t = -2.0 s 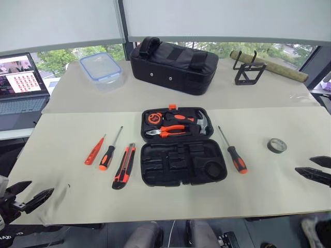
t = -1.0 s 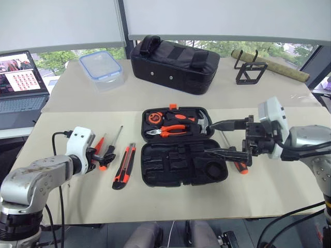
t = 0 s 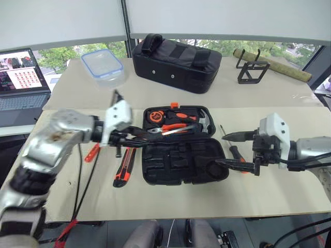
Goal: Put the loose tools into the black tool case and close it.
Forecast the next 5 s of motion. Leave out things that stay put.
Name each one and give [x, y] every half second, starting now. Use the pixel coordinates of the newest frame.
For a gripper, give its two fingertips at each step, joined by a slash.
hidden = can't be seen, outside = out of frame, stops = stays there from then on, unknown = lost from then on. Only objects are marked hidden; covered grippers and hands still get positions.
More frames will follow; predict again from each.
black tool case: [182, 147] [182, 145] [183, 142] [182, 142] [181, 141] stops
black and orange screwdriver: [168, 133] [174, 145] [176, 142] stops
left gripper: [151, 134]/[150, 143] [165, 144]/[163, 149] [169, 138]/[166, 145] [173, 144]/[172, 146] [169, 139]/[168, 142] [171, 140]/[169, 142] [172, 138]/[170, 140] [174, 135]/[173, 142] [159, 126]/[162, 151] [150, 132]/[153, 157] [150, 132]/[153, 157]
right gripper: [221, 138]/[215, 161] [226, 136]/[216, 158] [226, 140]/[217, 163] [231, 141]/[221, 162] [248, 149]/[233, 165] [249, 142]/[234, 159] [245, 140]/[231, 157] [249, 144]/[233, 157] [247, 150]/[234, 156] [249, 131]/[250, 133] [245, 141]/[243, 143]

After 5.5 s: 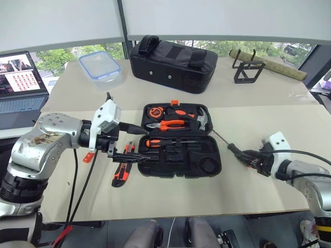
black and orange screwdriver: [234, 149] [233, 132] [189, 137] [185, 145] [184, 147] stops
red voltage tester pen: [95, 150] [95, 150] [95, 150] [95, 150] [95, 150] [95, 150] [95, 150] [95, 150] [95, 150] [94, 149] [104, 140]
left gripper: [149, 133]/[153, 158] [148, 133]/[150, 157] [147, 135]/[148, 160] [147, 135]/[148, 159] [146, 133]/[148, 157] [144, 133]/[147, 156] [112, 141]/[122, 159] [80, 148]/[96, 163] [54, 163]/[75, 172] [80, 146]/[94, 153] [101, 140]/[104, 144]
right gripper: [241, 151]/[235, 154] [244, 135]/[239, 140] [203, 133]/[202, 142] [196, 138]/[195, 147] [191, 141]/[189, 148] [185, 143]/[184, 148] [188, 133]/[186, 142] [190, 123]/[188, 136] [187, 125]/[187, 151] [184, 129]/[182, 155] [190, 133]/[187, 159]

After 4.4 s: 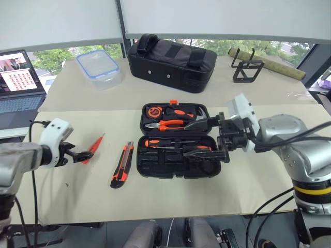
red voltage tester pen: [95, 150] [92, 146] [136, 125] [155, 144] [162, 152] stops
left gripper: [76, 146]/[94, 154] [91, 146]/[94, 149] [130, 122]/[132, 129] [151, 142]/[150, 147] [161, 143]/[159, 154] [161, 134]/[160, 147] [160, 147]/[159, 149] [162, 150]/[161, 152] [133, 150]/[141, 156] [104, 149]/[121, 160] [116, 158]/[131, 169]
right gripper: [184, 128]/[183, 154] [184, 130]/[182, 157] [205, 142]/[201, 165] [209, 140]/[201, 163] [212, 137]/[201, 160] [211, 137]/[201, 158] [212, 135]/[201, 156] [213, 135]/[202, 156] [205, 136]/[198, 158] [197, 137]/[194, 160] [196, 140]/[191, 162]

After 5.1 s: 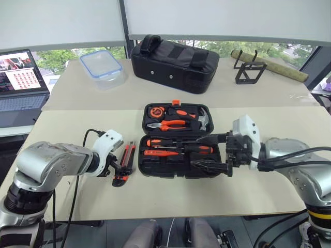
orange and black utility knife: [124, 165] [112, 153] [162, 139] [169, 165] stops
roll of black tape: [277, 145] [277, 145] [277, 145] [277, 145] [277, 145] [277, 145] [277, 145] [277, 145] [277, 145] [256, 147] [231, 151]
left gripper: [118, 160]/[132, 171] [105, 154]/[114, 160] [155, 136]/[153, 149] [163, 161]/[159, 171] [164, 161]/[160, 169] [164, 161]/[162, 166] [162, 156]/[162, 164] [160, 146]/[161, 164] [158, 137]/[160, 163] [158, 139]/[159, 165] [158, 141]/[158, 168]
right gripper: [196, 140]/[190, 163] [204, 140]/[197, 162] [210, 145]/[203, 167] [213, 147]/[204, 168] [213, 146]/[204, 168] [214, 146]/[204, 167] [229, 145]/[217, 163] [254, 143]/[238, 157] [279, 142]/[260, 150] [254, 147]/[241, 154] [225, 154]/[220, 159]

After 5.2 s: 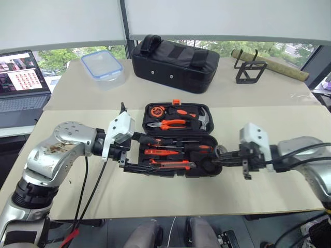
black tool case: [179, 141] [179, 141] [179, 141] [180, 143] [183, 148] [184, 150] [183, 150] [182, 149] [183, 141] [183, 127] [181, 130]
black and orange screwdriver: [173, 142] [173, 142] [173, 142] [174, 145] [176, 150] [176, 152] [176, 152] [175, 151] [175, 145] [175, 136] [173, 134]
black and orange screwdriver: [184, 148] [184, 148] [184, 148] [185, 151] [188, 156] [189, 159] [188, 158] [187, 157] [187, 150] [186, 141] [184, 139]
red voltage tester pen: [163, 152] [163, 152] [163, 152] [164, 156] [166, 161] [167, 164] [166, 164] [165, 163] [166, 156] [166, 146] [164, 144]
orange and black utility knife: [170, 166] [170, 166] [170, 166] [171, 170] [172, 175] [173, 179] [172, 178] [171, 177] [173, 169] [172, 158] [169, 156]
roll of black tape: [221, 152] [212, 161] [209, 165] [211, 169] [215, 174] [217, 177] [216, 176] [215, 175] [215, 166] [213, 155] [209, 154]
left gripper: [158, 142]/[157, 169] [157, 141]/[157, 167] [144, 137]/[146, 155] [137, 142]/[140, 151] [140, 153]/[141, 158] [139, 144]/[143, 148] [142, 121]/[150, 126] [151, 121]/[153, 124] [146, 114]/[147, 117] [144, 104]/[145, 107] [135, 109]/[140, 114]
right gripper: [214, 157]/[212, 161] [207, 162]/[205, 173] [220, 148]/[217, 161] [230, 144]/[226, 153] [227, 155]/[226, 160] [228, 142]/[223, 147] [224, 116]/[214, 122] [212, 120]/[209, 122] [214, 111]/[212, 114] [217, 100]/[215, 103] [224, 108]/[218, 114]

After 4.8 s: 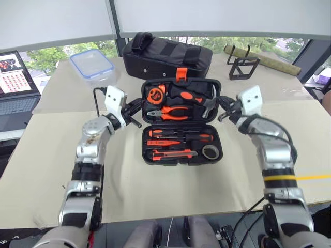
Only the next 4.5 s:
black tool case: [182, 122] [180, 143] [190, 149] [186, 146] [186, 141] stops
roll of black tape: [210, 152] [207, 158] hidden hidden hidden hidden hidden hidden hidden hidden
left gripper: [142, 99]/[144, 102] [125, 124]/[134, 131] [115, 116]/[125, 128] [150, 125]/[150, 127] [170, 137]/[170, 139] [198, 146]/[197, 148] [196, 141]/[195, 143] stops
right gripper: [219, 97]/[217, 100] [231, 126]/[219, 135] [223, 188]/[222, 194] [212, 168]/[212, 170] [213, 152]/[213, 154] [210, 156]/[210, 158] [202, 161]/[202, 162] [203, 167]/[203, 169] [199, 160]/[198, 162] [200, 159]/[200, 161]

